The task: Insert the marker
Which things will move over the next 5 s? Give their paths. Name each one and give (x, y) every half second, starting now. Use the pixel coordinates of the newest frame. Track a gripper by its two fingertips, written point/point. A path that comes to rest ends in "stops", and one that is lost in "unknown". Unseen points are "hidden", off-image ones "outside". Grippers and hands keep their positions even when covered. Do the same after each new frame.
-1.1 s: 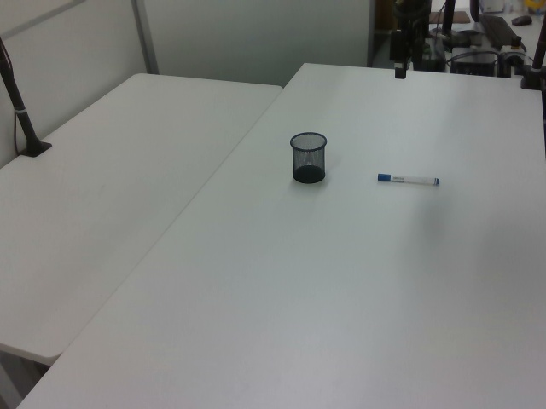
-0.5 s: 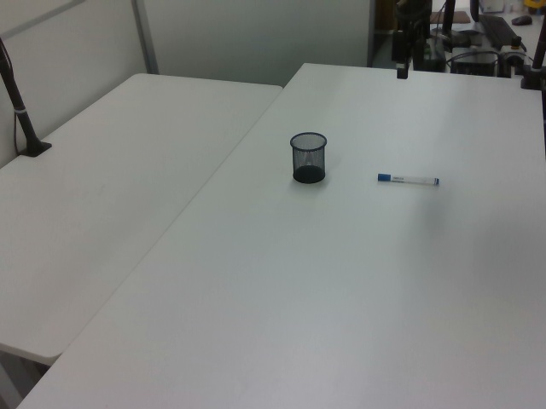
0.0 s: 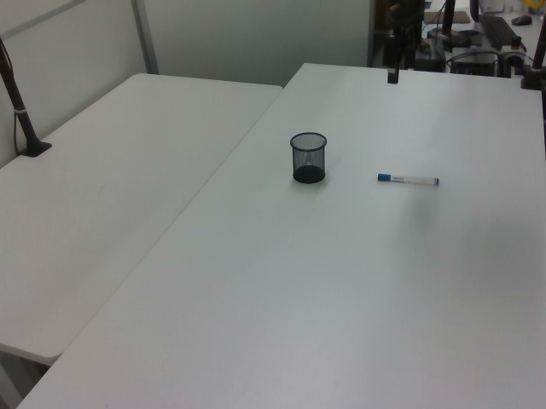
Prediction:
white marker with blue cap: (409, 180) (409, 180) (409, 180) (409, 180) (409, 180) (409, 180) (406, 176) (388, 152) (341, 113) (309, 106) (299, 123)
gripper: (409, 69)/(394, 83) (384, 112)/(372, 128) (377, 149)/(373, 164) (378, 165)/(377, 177) (380, 170)/(379, 181) (381, 176)/(380, 184) (380, 178)/(380, 182) (362, 143)/(361, 147) (319, 91)/(316, 95) (290, 71)/(287, 74) (283, 98)/(280, 101)

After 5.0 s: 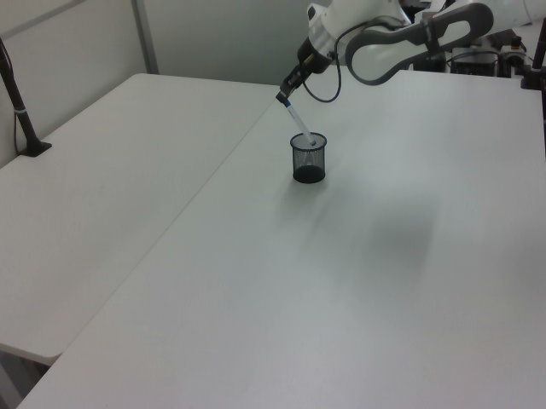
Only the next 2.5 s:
white marker with blue cap: (299, 122) (303, 136) (309, 149) stops
gripper: (283, 96)/(280, 99) (288, 110)/(284, 114) (295, 110)/(283, 120) (323, 96)/(305, 110) (374, 83)/(357, 98) (400, 75)/(385, 90)

